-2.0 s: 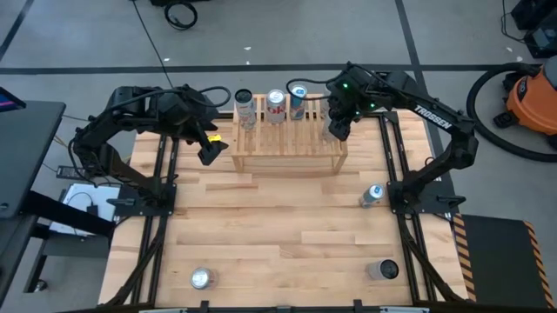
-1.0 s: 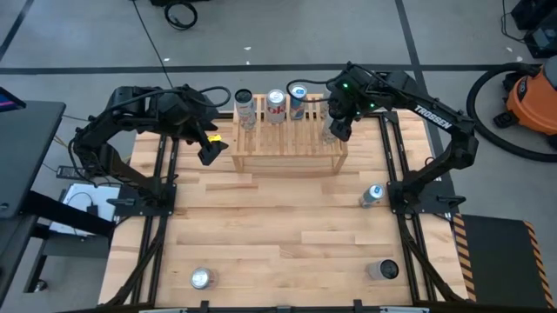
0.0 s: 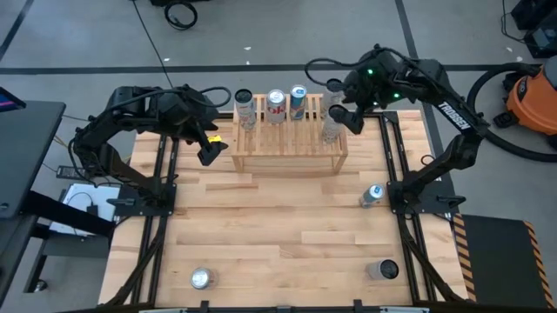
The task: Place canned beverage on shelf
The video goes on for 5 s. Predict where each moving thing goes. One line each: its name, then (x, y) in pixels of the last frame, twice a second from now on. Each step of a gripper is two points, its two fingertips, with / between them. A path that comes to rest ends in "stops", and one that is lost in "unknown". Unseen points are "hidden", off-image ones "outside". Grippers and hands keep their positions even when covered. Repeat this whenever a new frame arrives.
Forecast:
robot's right gripper: (334, 122)/(342, 105) (345, 153)/(354, 136) (351, 176)/(364, 159) (357, 187)/(374, 176) (365, 194)/(385, 188) (368, 193)/(389, 192) (368, 191)/(388, 190) (370, 194)/(383, 193) (355, 197)/(368, 194) (329, 180)/(342, 173) (313, 163)/(324, 154)

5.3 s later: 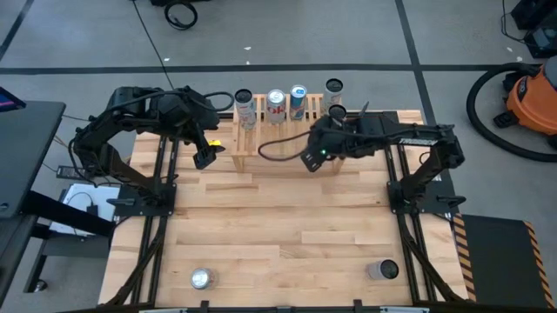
robot's left gripper: (218, 129)/(225, 149) (218, 129)/(225, 149) (218, 129)/(225, 149) (218, 129)/(225, 149) (218, 129)/(225, 149) (218, 129)/(225, 149) (218, 129)/(225, 149) (218, 129)/(225, 149) (218, 129)/(225, 149) (227, 131)/(233, 152) (274, 147)/(278, 168)
robot's right gripper: (311, 149)/(323, 140) (305, 143)/(317, 134) (303, 142)/(315, 132) (303, 140)/(316, 130) (303, 138)/(317, 129) (303, 141)/(316, 130) (299, 137)/(312, 127) (296, 136)/(310, 125) (297, 136)/(309, 125) (301, 127)/(314, 117) (312, 122)/(321, 108)

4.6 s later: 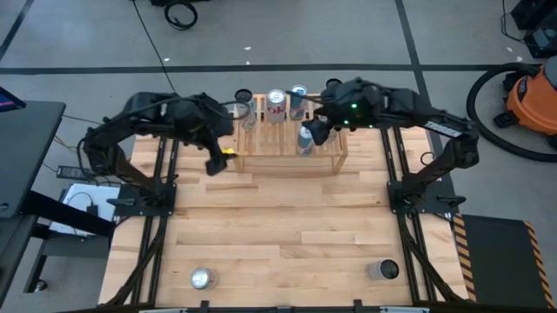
robot's left gripper: (234, 135)/(239, 156) (283, 151)/(286, 173) (309, 176)/(313, 197) (313, 165)/(323, 185) (301, 168)/(311, 186) (305, 166)/(313, 188) (267, 152)/(275, 175) (268, 172)/(265, 198) (221, 158)/(212, 187) (213, 171)/(204, 197) (231, 172)/(226, 197)
robot's right gripper: (302, 124)/(314, 113) (316, 123)/(325, 108) (336, 141)/(342, 124) (362, 149)/(363, 130) (380, 148)/(380, 129) (379, 148)/(379, 129) (372, 146)/(373, 127) (360, 143)/(363, 124) (351, 143)/(355, 125) (332, 151)/(337, 134) (326, 151)/(332, 135)

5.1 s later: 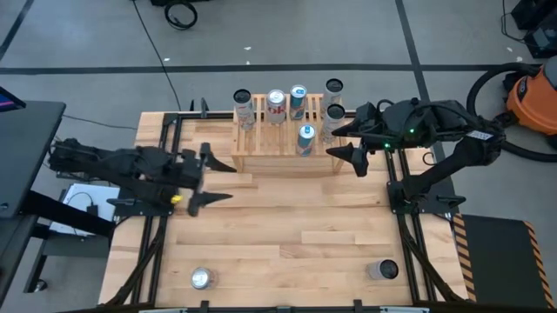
slim blue beverage can: (305, 141) (305, 141) (305, 141) (305, 141) (305, 141) (305, 140) (305, 135) (305, 128) (305, 127) stops
robot's left gripper: (238, 171)/(234, 195) (264, 163)/(265, 184) (285, 160)/(288, 180) (293, 154)/(296, 172) (303, 153)/(305, 172) (312, 155)/(314, 173) (309, 146)/(313, 163) (307, 140)/(312, 156) (306, 138)/(311, 154) (300, 155)/(303, 174) (277, 159)/(277, 181)
robot's right gripper: (326, 151)/(332, 135) (327, 152)/(332, 135) (327, 152)/(332, 134) (327, 152)/(332, 134) (327, 152)/(332, 134) (328, 152)/(333, 134) (328, 153)/(333, 135) (328, 153)/(333, 135) (328, 153)/(333, 135) (329, 154)/(334, 136) (332, 181)/(335, 161)

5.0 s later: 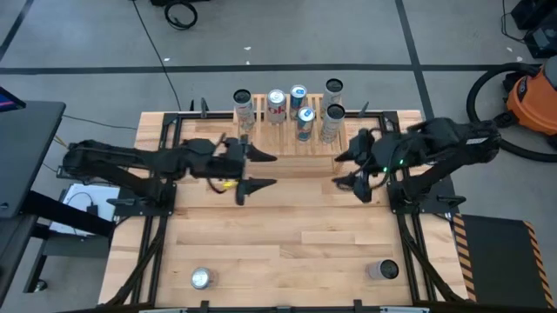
robot's left gripper: (277, 159)/(277, 181) (255, 168)/(254, 191) (251, 175)/(251, 197) (249, 177)/(249, 199) (237, 188)/(238, 208) (239, 185)/(241, 206) (239, 185)/(241, 206) (239, 184)/(241, 204) (238, 184)/(240, 208) (238, 187)/(240, 212) (242, 186)/(243, 212)
robot's right gripper: (332, 181)/(335, 161) (317, 212)/(319, 193) (316, 233)/(316, 216) (321, 244)/(325, 227) (306, 259)/(309, 240) (302, 249)/(306, 230) stops

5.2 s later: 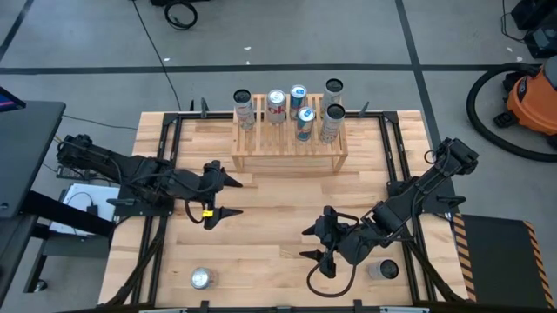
robot's left gripper: (243, 186)/(243, 212) (235, 204)/(233, 227) (223, 221)/(223, 243) (213, 245)/(215, 267) (216, 254)/(211, 279) (237, 256)/(217, 283) (212, 224)/(196, 252) (211, 233)/(198, 263) (202, 249)/(197, 278) (203, 254)/(202, 282) (202, 261)/(204, 288)
robot's right gripper: (300, 253)/(303, 234) (299, 253)/(302, 233) (297, 248)/(301, 229) (297, 247)/(301, 228) (295, 243)/(300, 224) (294, 242)/(299, 224) (293, 241)/(299, 224) (290, 233)/(296, 217) (290, 238)/(296, 221) stops

